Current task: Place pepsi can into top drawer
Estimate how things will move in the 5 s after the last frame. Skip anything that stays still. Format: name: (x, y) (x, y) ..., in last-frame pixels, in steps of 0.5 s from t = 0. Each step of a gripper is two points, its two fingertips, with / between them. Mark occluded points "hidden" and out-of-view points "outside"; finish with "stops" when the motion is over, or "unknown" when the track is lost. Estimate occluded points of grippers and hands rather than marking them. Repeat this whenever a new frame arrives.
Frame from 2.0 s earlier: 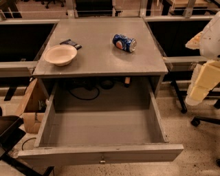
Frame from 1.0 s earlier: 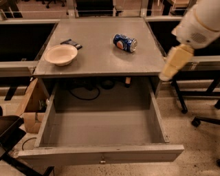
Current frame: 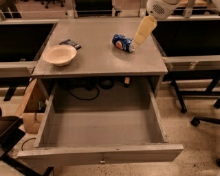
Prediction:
blue pepsi can: (124, 43) (124, 43) (124, 43) (124, 43) (124, 43) (124, 44) (123, 45) (121, 45) (121, 45) (133, 36) (149, 29)
robot gripper: (133, 46)/(146, 14) (131, 45)/(139, 15) (125, 44)/(135, 18) (122, 47)/(131, 24) (119, 53)/(128, 30) (115, 54)/(126, 35) (115, 50)/(123, 39) (115, 50)/(122, 40) (115, 50)/(122, 40) (127, 41)/(133, 30) (141, 34)/(146, 23)

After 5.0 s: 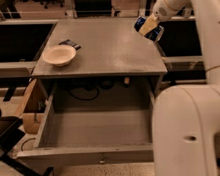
blue pepsi can: (149, 29) (172, 15) (174, 21) (166, 40) (158, 69) (153, 70) (137, 74) (117, 82) (99, 92) (90, 101) (82, 107)
robot gripper: (141, 34)/(146, 23) (160, 16)/(165, 9) (163, 21)/(168, 13) (157, 40)/(163, 32) (151, 68)/(159, 62) (146, 70)/(153, 63) (130, 75)/(135, 67) (111, 84)/(116, 74) (93, 95)/(97, 85) (83, 104)/(87, 93) (76, 110)/(80, 100)

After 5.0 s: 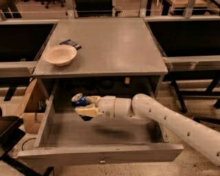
blue pepsi can: (82, 107) (81, 111) (81, 114) (81, 114) (81, 113) (80, 108) (79, 104) (73, 109) (78, 105) (79, 104) (75, 108)
robot gripper: (76, 110)/(80, 100) (74, 114)/(78, 103) (74, 117)/(78, 106) (74, 117)/(79, 106) (75, 116)/(79, 105) (75, 122)/(85, 102) (75, 129)/(90, 99) (74, 124)/(88, 94) (75, 114)/(87, 85) (76, 107)/(86, 79) (74, 103)/(82, 81)

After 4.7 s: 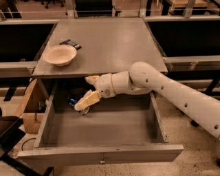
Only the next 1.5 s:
blue pepsi can: (78, 105) (73, 109) (75, 108) (78, 105)
robot gripper: (76, 108)/(86, 79) (74, 100)/(80, 82) (70, 77)/(74, 67) (67, 57)/(70, 52)

